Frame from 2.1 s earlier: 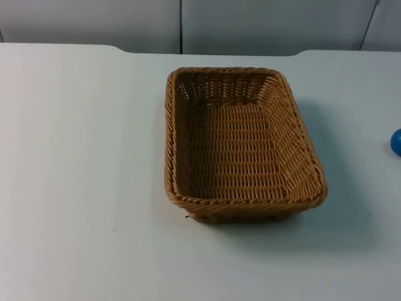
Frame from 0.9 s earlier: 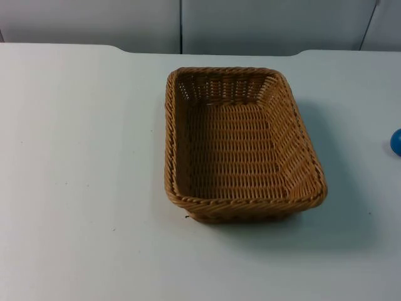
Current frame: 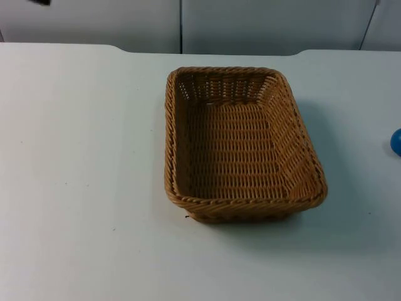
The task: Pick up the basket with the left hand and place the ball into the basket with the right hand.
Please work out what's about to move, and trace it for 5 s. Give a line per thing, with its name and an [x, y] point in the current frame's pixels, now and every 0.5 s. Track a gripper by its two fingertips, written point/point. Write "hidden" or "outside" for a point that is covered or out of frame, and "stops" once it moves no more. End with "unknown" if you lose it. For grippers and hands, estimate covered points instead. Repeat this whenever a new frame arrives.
brown wicker basket: [242, 145] [242, 145] [242, 145] [242, 145] [242, 145] [239, 147] [200, 143] [161, 139] [146, 141] [146, 148] [146, 154]
robot's left gripper: outside [125, 101]/[172, 89] [154, 136]/[199, 124] [169, 148]/[214, 134] [189, 143]/[196, 141] [190, 143]/[196, 141] [169, 111]/[175, 109] [95, 131]/[103, 127] [75, 132]/[83, 128] [78, 137]/[86, 133] [80, 145]/[88, 141]

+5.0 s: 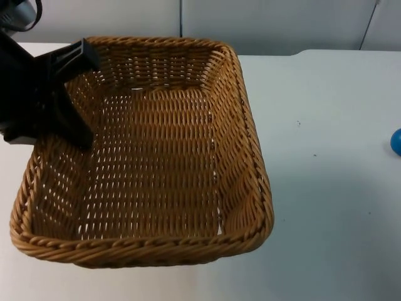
brown wicker basket: [146, 154] [144, 156] [142, 157] [140, 159] stops
blue ball: [400, 142] [400, 142] [400, 142] [400, 142] [400, 142] [400, 142] [400, 142] hidden hidden hidden [206, 41]
robot's right gripper: outside outside outside outside [387, 141]/outside [384, 147]/outside [388, 150]/outside outside outside outside [193, 33]/[220, 17]

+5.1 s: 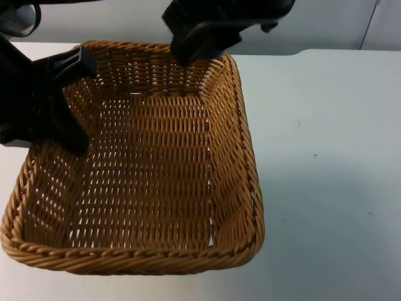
brown wicker basket: [138, 160] [139, 160] [138, 161] [137, 163] [146, 163] [173, 166] [225, 171] [229, 181] stops
blue ball: [206, 41] hidden hidden hidden [199, 123] [217, 125] [256, 136] [261, 150] [259, 152] stops
robot's left gripper: [76, 149]/[84, 145] [76, 149]/[84, 145] [76, 150]/[84, 146] [76, 150]/[84, 146] [77, 147]/[85, 143] [103, 164]/[111, 160] [170, 167]/[176, 164] [170, 179]/[176, 176] [170, 179]/[177, 176] [156, 188]/[203, 162] [132, 129]/[181, 106]
robot's right gripper: [183, 51]/[210, 35] [159, 112]/[183, 97] [152, 137]/[176, 122] [147, 138]/[176, 120] [153, 101]/[193, 76] outside outside outside outside outside outside

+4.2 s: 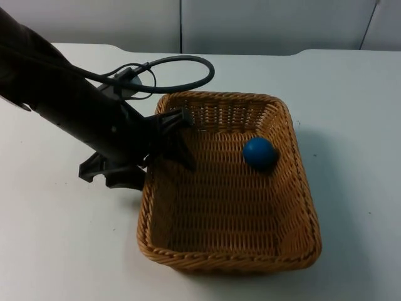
robot's left gripper: [159, 185]/[189, 170] [155, 182]/[202, 158] [108, 87]/[160, 67] outside outside outside outside stops

